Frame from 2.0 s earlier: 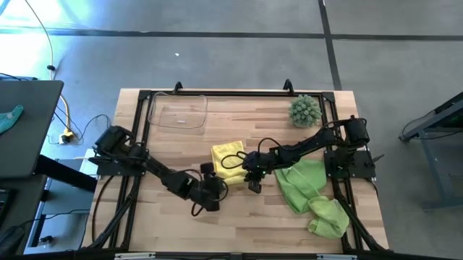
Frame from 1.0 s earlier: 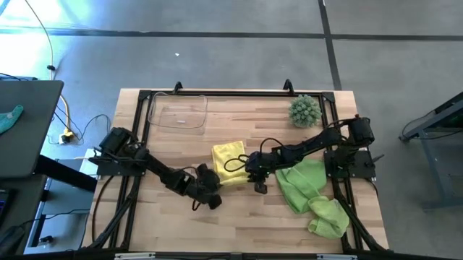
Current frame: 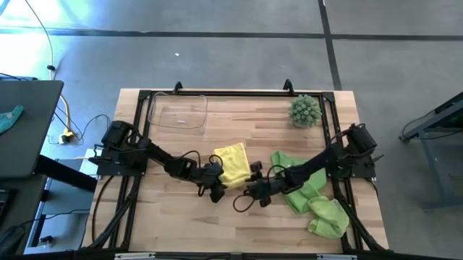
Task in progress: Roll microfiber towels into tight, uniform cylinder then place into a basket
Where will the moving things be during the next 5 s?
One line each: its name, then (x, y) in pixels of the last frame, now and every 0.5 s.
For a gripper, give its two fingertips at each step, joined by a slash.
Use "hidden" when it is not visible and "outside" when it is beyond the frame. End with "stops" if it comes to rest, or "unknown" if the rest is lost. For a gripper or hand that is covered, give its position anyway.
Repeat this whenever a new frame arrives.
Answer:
robot's left gripper: (225, 187)/(225, 187) (225, 187)/(225, 187) (225, 186)/(226, 188) (214, 181)/(216, 188) (223, 182)/(223, 190) (225, 182)/(225, 191) (224, 179)/(226, 185) (223, 194)/(223, 195) stops
robot's right gripper: (246, 186)/(244, 181) (245, 185)/(243, 176) (247, 184)/(246, 176) (247, 182)/(247, 180) (247, 184)/(247, 184) (247, 184)/(247, 183) (246, 185)/(246, 184) (247, 188)/(247, 185) (251, 197)/(249, 193) (245, 191)/(244, 185) (245, 190)/(244, 182)

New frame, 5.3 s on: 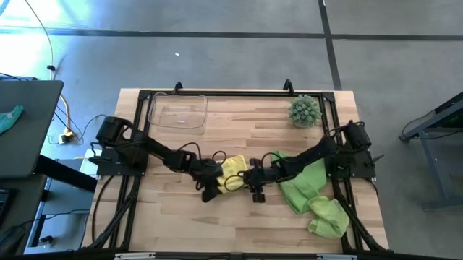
robot's left gripper: (221, 189)/(221, 194) (217, 178)/(217, 185) (227, 180)/(227, 188) (227, 185)/(227, 191) (223, 188)/(225, 193) (224, 187)/(226, 191) (224, 186)/(226, 191) (224, 186)/(226, 191) (222, 186)/(224, 193) (225, 183)/(225, 191) (226, 181)/(227, 189)

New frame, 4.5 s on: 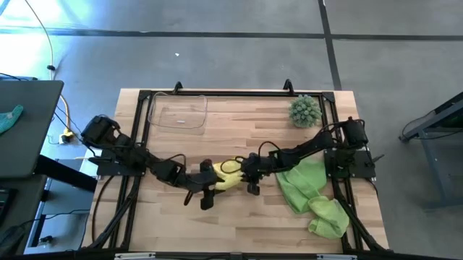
robot's right gripper: (244, 182)/(244, 180) (244, 182)/(245, 182) (243, 184)/(243, 181) (250, 187)/(247, 182) (248, 192)/(246, 187) (248, 183)/(247, 176) (247, 180)/(245, 171) (253, 183)/(252, 173) (245, 185)/(243, 176) (243, 184)/(243, 176) (247, 186)/(247, 186)

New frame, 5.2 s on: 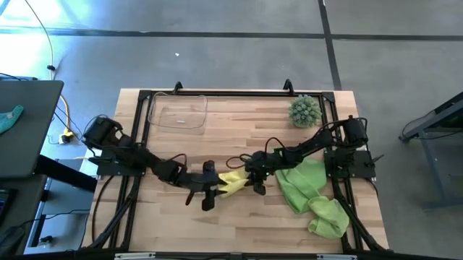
robot's right gripper: (247, 186)/(247, 185) (247, 184)/(247, 183) (247, 184)/(247, 183) (247, 184)/(247, 182) (247, 184)/(247, 183) (247, 184)/(247, 183) (247, 184)/(247, 183) (258, 185)/(256, 179) (246, 189)/(244, 183) (245, 186)/(243, 178) (246, 183)/(245, 176)

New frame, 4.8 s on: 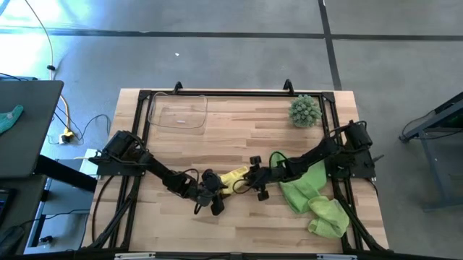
robot's left gripper: (227, 189)/(229, 196) (225, 187)/(226, 194) (228, 183)/(229, 191) (228, 182)/(230, 189) (226, 184)/(228, 191) (225, 184)/(228, 191) (226, 184)/(228, 191) (226, 184)/(228, 191) (226, 184)/(228, 191) (223, 180)/(225, 188) (231, 175)/(234, 185)

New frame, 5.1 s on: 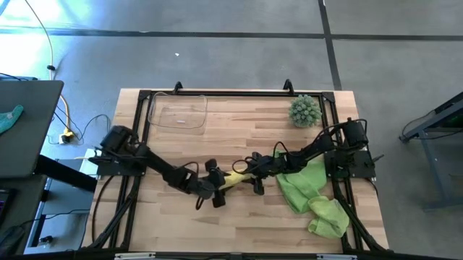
yellow microfiber towel: (234, 179) (233, 178) (231, 177) (222, 164) (201, 132) (183, 108) (182, 115) (184, 120) (184, 122) (184, 125) (184, 126)
robot's left gripper: (231, 175)/(234, 186) (232, 174)/(235, 182) (231, 176)/(232, 179) (231, 168)/(232, 169) (210, 129)/(211, 131) (184, 109)/(185, 110) (185, 115)/(185, 117) (188, 121)/(188, 122) (189, 123)/(189, 124) (187, 124)/(187, 127) (182, 121)/(183, 131)
robot's right gripper: (244, 183)/(244, 177) (244, 183)/(244, 177) (247, 184)/(247, 177) (260, 176)/(259, 169) (268, 160)/(269, 152) (273, 159)/(274, 151) stops

